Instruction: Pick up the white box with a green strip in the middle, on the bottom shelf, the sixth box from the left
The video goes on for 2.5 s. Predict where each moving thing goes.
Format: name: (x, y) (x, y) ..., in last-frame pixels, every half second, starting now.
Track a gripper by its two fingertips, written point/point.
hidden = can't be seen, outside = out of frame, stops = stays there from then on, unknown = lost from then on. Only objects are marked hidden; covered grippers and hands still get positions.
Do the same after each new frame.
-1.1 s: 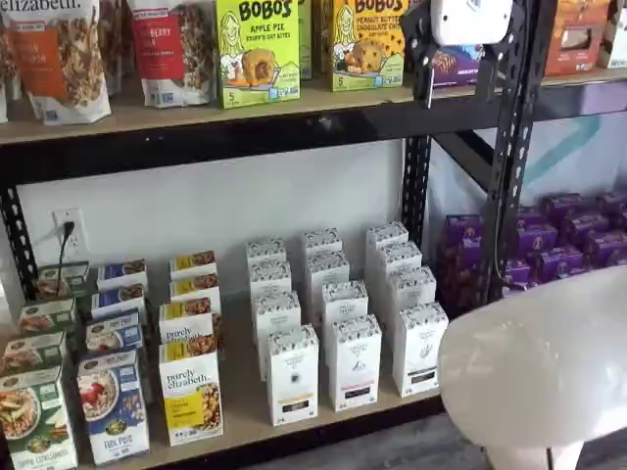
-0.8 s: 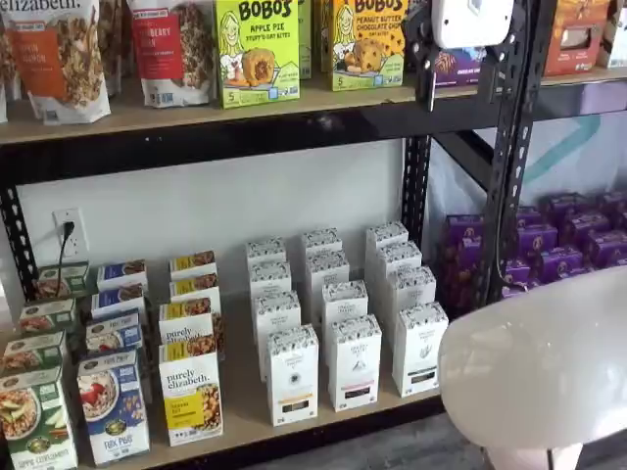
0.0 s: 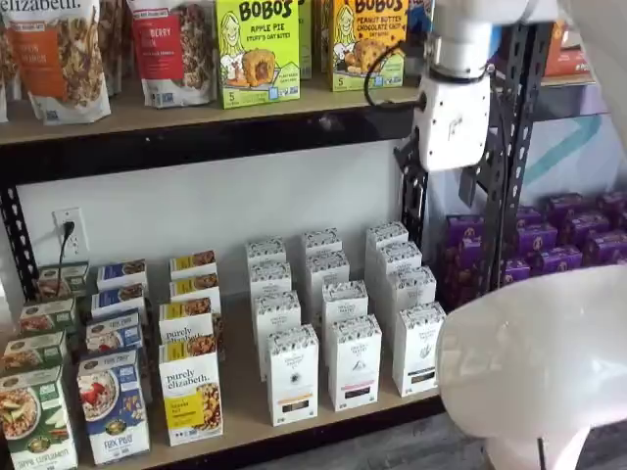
black two-finger gripper: (416, 213)/(468, 206) (418, 264)/(463, 252) (409, 302)/(450, 292) (403, 322)/(443, 314) (394, 337)/(433, 328) (383, 346)/(422, 337)

